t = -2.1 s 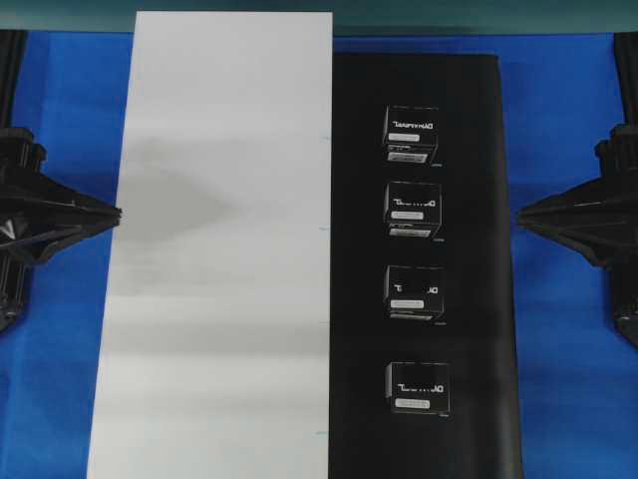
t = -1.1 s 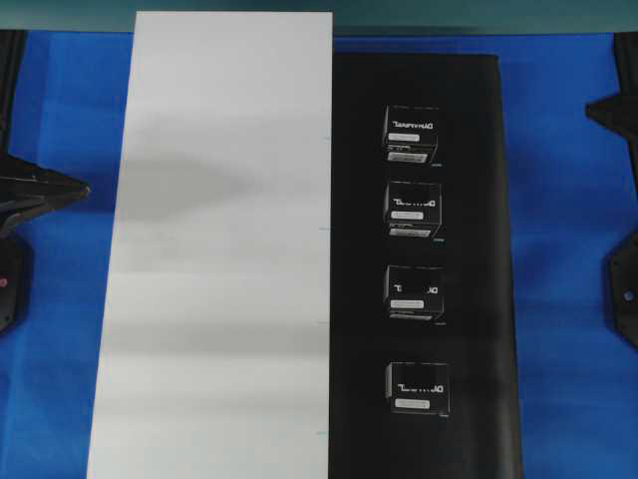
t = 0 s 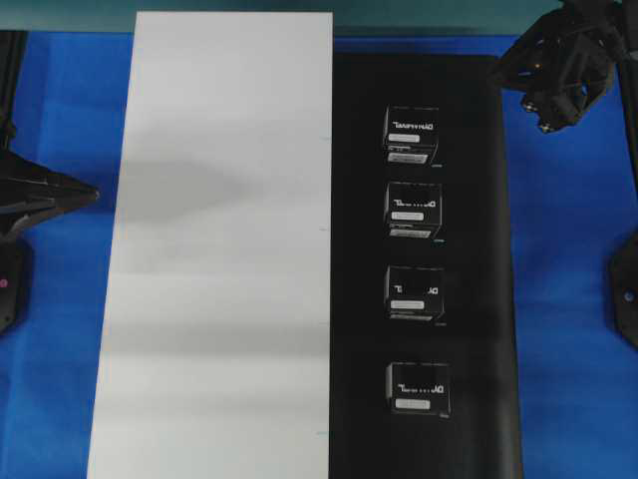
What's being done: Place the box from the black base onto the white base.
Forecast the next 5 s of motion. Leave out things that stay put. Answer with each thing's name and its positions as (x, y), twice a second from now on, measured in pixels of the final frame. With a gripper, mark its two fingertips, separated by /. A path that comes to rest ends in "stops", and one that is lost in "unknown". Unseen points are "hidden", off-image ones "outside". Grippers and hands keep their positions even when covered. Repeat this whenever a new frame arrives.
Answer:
black Dynamixel box: (411, 135) (411, 135) (411, 135) (411, 135) (410, 136) (410, 136) (402, 123) (382, 94) (342, 88) (313, 97) (303, 102)
robot's right gripper: (490, 83)/(495, 72) (479, 136)/(479, 106) (455, 162)/(452, 104) (441, 162)/(439, 105) (421, 172)/(418, 114) (406, 170)/(405, 112) (408, 160)/(409, 126) (399, 128)/(394, 89) (339, 112)/(334, 73) (308, 124)/(307, 85) (303, 125)/(302, 86)

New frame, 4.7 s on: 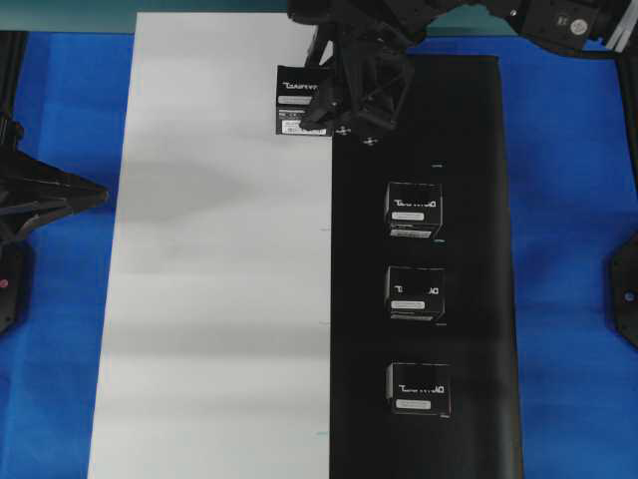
robot's left gripper: (97, 190)/(97, 190) (96, 191)/(96, 191) (96, 193)/(96, 193) (90, 193)/(90, 193) (87, 193)/(87, 193) (99, 207)/(99, 207) (106, 205)/(106, 206) (101, 199)/(101, 199) (102, 202)/(102, 202) (94, 204)/(94, 204) (94, 231)/(94, 231)
robot's right gripper: (305, 125)/(304, 87) (302, 129)/(301, 87) (291, 135)/(292, 69) (302, 118)/(302, 46) (358, 115)/(358, 36) (414, 129)/(419, 48) (464, 196)/(463, 114) (507, 245)/(502, 163) (533, 252)/(527, 171) (543, 260)/(536, 179) (546, 257)/(540, 177)

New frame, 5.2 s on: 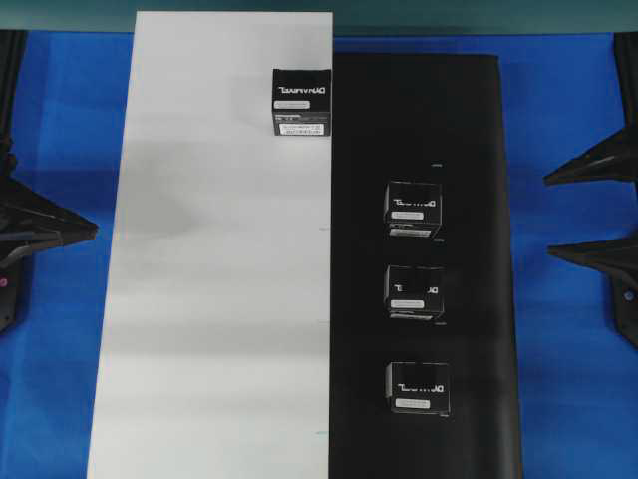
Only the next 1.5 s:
robot's left gripper: (90, 229)/(90, 229) (78, 214)/(78, 214) (64, 205)/(64, 205) (69, 210)/(69, 210)
robot's right gripper: (556, 256)/(550, 173) (571, 260)/(562, 177) (569, 263)/(561, 180) (577, 262)/(568, 178)

